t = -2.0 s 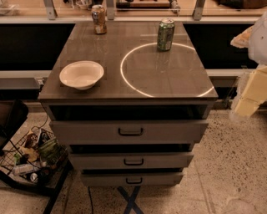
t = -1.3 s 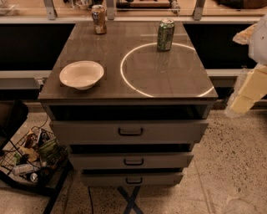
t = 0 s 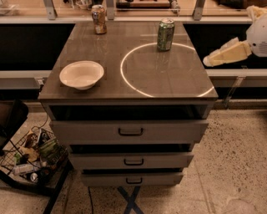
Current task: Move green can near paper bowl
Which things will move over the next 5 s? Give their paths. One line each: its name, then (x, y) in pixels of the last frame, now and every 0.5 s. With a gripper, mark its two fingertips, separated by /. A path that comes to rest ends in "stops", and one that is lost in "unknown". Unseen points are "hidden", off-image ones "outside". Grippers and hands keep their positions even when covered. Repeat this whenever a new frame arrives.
robot gripper: (206, 62)/(249, 10) (203, 47)/(255, 1) (204, 41)/(259, 2) (185, 37)/(238, 4) (166, 38)/(212, 10) (160, 38)/(201, 10) (154, 36)/(194, 10) (151, 34)/(189, 10) (150, 34)/(186, 13) (149, 35)/(183, 17) (150, 34)/(178, 20)

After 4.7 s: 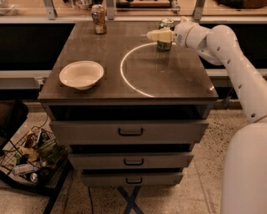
green can: (166, 35) (164, 35) (162, 35) (161, 35) (160, 35) (158, 28) (159, 20) (159, 29) (156, 45) (148, 57) (140, 60)
robot gripper: (149, 36)/(182, 18) (151, 33)/(175, 20) (154, 30)/(169, 23) (152, 30)/(167, 23) (151, 31)/(166, 23) (149, 24)/(165, 16) (149, 15)/(166, 6) (149, 24)/(166, 14) (145, 41)/(164, 29) (137, 54)/(156, 42) (130, 57)/(148, 45)

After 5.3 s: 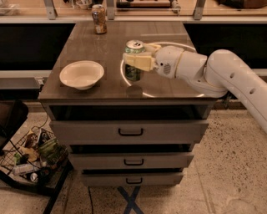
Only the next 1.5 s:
green can: (134, 61) (129, 64) (128, 65) (127, 65)
robot gripper: (125, 57)/(143, 46) (120, 60)/(138, 49) (118, 62)/(136, 50) (118, 62)/(135, 50)

